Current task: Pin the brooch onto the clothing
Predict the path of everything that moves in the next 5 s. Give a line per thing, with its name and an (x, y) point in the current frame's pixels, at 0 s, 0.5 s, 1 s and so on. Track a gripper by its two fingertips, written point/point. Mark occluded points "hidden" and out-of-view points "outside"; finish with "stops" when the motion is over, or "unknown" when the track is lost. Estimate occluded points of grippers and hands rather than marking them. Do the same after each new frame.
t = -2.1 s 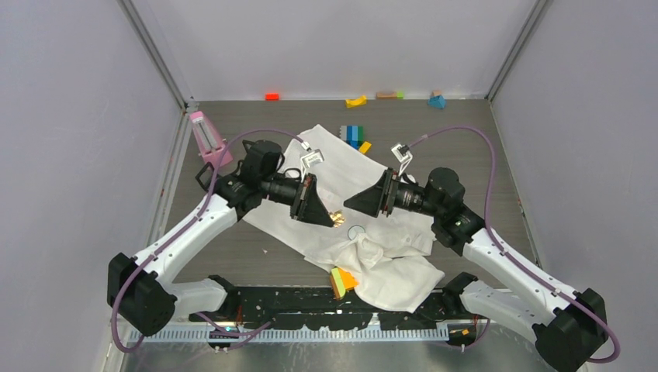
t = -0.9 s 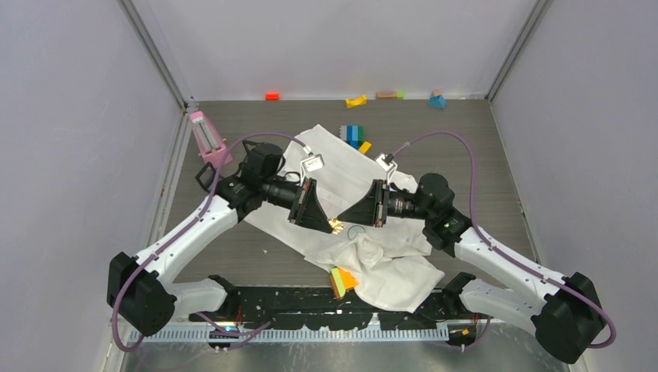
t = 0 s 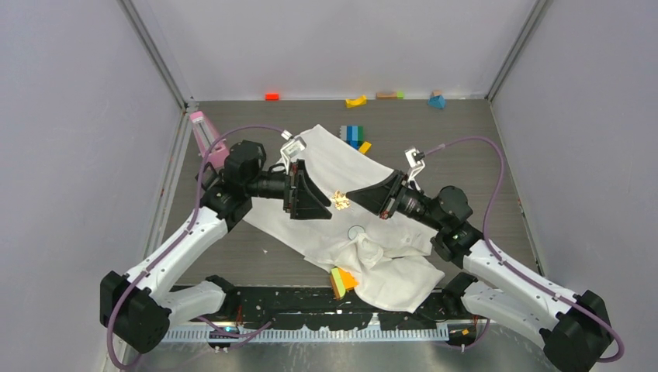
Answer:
gold brooch: (340, 200) (336, 200) (337, 202) (336, 203) (335, 205) (334, 209) (339, 211) (344, 227) (356, 255) (352, 248) (347, 245)
robot's left gripper: (331, 204)/(332, 214) (335, 203)/(335, 206) (335, 207)/(335, 207) (336, 210)/(336, 211) (336, 212)/(336, 213) (335, 216)/(335, 217) (335, 214)/(335, 214) (333, 218)/(333, 218) (353, 262)/(353, 262) (349, 255)/(350, 255) (344, 250)/(345, 250)
robot's right gripper: (348, 193)/(348, 193) (344, 193)/(344, 193) (343, 199)/(344, 197) (337, 205)/(338, 204) (334, 205)/(334, 205) (332, 210)/(332, 209) (351, 212)/(357, 207) (378, 236)/(388, 236) (367, 254)/(375, 251) (359, 255)/(370, 250) (358, 247)/(370, 242)

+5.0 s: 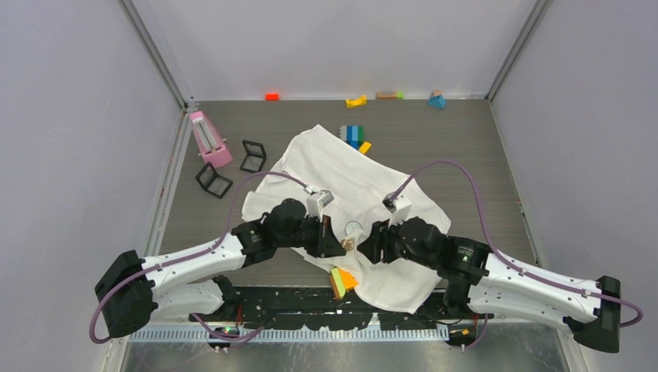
robot's right gripper: (358, 247)/(370, 242) (356, 247)/(367, 242) (355, 240)/(363, 236) (360, 234)/(360, 234) (357, 239)/(357, 239) (354, 243)/(354, 242) (355, 246)/(355, 246) (354, 248)/(360, 245) (363, 239)/(381, 227) (367, 242)/(386, 232) (359, 249)/(372, 241)

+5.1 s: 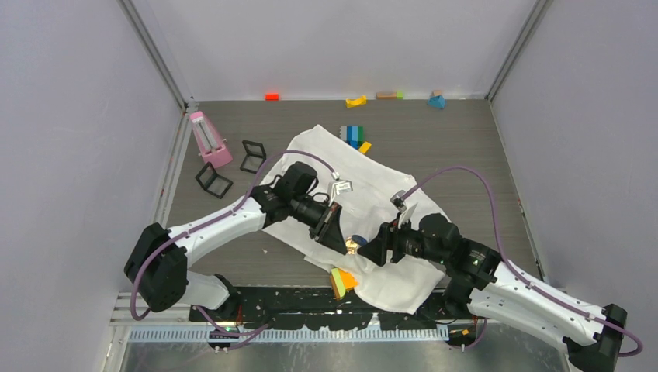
gold brooch: (352, 247) (350, 249) (350, 251) (348, 252) (347, 252) (348, 250) (350, 248) (345, 263) (342, 270) stops
round blue badge: (359, 242) (356, 245) (355, 247) (354, 248) (354, 249) (354, 247) (355, 246) (349, 256) (347, 261) stops
robot's left gripper: (347, 251)/(347, 251) (345, 254)/(345, 254) (345, 256)/(345, 257) (345, 259)/(345, 259) (345, 259)/(345, 259) (345, 258)/(345, 258) (347, 255)/(347, 256) (341, 253)/(348, 263) (328, 181)/(351, 193) (302, 163)/(329, 167) (310, 153)/(335, 158)
robot's right gripper: (358, 250)/(370, 242) (354, 253)/(363, 245) (353, 254)/(361, 247) (350, 253)/(357, 247) (351, 251)/(358, 245) (350, 249)/(358, 244) (354, 245)/(362, 241) (357, 232)/(374, 225) (408, 183)/(433, 196) (425, 212)/(446, 232) (422, 217)/(437, 232)

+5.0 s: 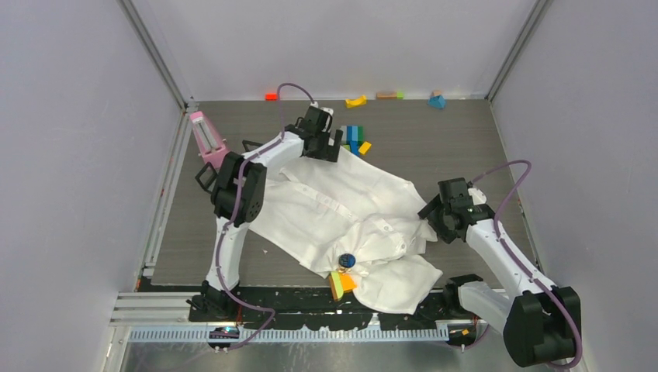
gold brooch: (342, 270) (341, 268) (350, 266) (395, 259) (440, 252) (465, 242) (427, 194) (421, 196) (421, 196) (421, 195) (421, 186)
white shirt: (344, 221) (344, 220) (346, 217) (363, 188) (380, 158) (382, 153) (375, 176) (375, 184) stops
round blue badge: (347, 261) (347, 258) (355, 256) (394, 245) (434, 234) (455, 221) (422, 183) (419, 186) (419, 186) (419, 185) (418, 180)
robot's left gripper: (309, 153)/(335, 158) (324, 151)/(328, 152) (320, 145)/(321, 145) (293, 88)/(294, 88) (246, 71)/(248, 72) (252, 68)/(253, 68) (268, 120)/(296, 118) (304, 155)/(330, 156) (375, 205)/(397, 219) (392, 234)/(408, 249) (402, 247)/(403, 247)
robot's right gripper: (423, 217)/(438, 233) (424, 221)/(429, 227) (429, 202)/(429, 202) (453, 98)/(453, 98) (517, 45)/(517, 45) (517, 49)/(517, 49) (414, 94)/(440, 101) (425, 145)/(450, 159) (419, 143)/(440, 152) (413, 137)/(424, 140) (417, 132)/(417, 132)

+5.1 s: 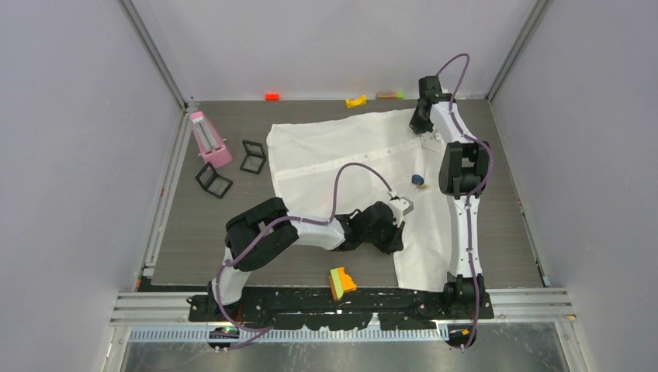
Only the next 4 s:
robot's left gripper: (402, 248)/(403, 248) (402, 257)/(403, 257) (371, 216)/(393, 229) (314, 215)/(339, 220) (298, 219)/(324, 222) (287, 221)/(314, 221) (276, 174)/(307, 176) (223, 156)/(258, 155) (224, 161)/(259, 162)
robot's right gripper: (417, 132)/(417, 132) (411, 128)/(413, 130) (409, 111)/(428, 121) (437, 168)/(453, 181) (439, 177)/(444, 181) (443, 179)/(449, 184) (446, 151)/(468, 168) (464, 142)/(492, 155) (458, 156)/(485, 167)

